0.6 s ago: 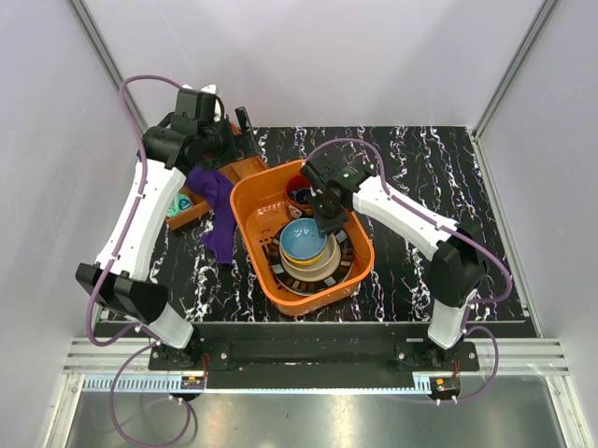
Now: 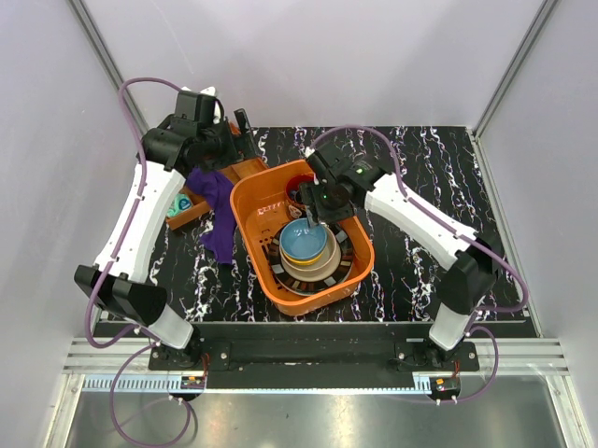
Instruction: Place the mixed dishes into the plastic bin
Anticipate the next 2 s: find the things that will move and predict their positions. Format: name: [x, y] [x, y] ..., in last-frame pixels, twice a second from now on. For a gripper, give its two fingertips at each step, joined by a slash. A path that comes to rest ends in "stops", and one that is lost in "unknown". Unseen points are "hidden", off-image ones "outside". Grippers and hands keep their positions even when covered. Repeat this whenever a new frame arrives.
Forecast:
robot's left gripper: [227, 164]/[260, 153] [215, 156]/[248, 143] [186, 190]/[219, 173] [167, 227]/[198, 205] [166, 237]/[197, 215]
robot's right gripper: [311, 226]/[332, 221] [346, 182]/[380, 185] [385, 189]/[420, 198] [397, 216]/[431, 227] [399, 219]/[433, 232]

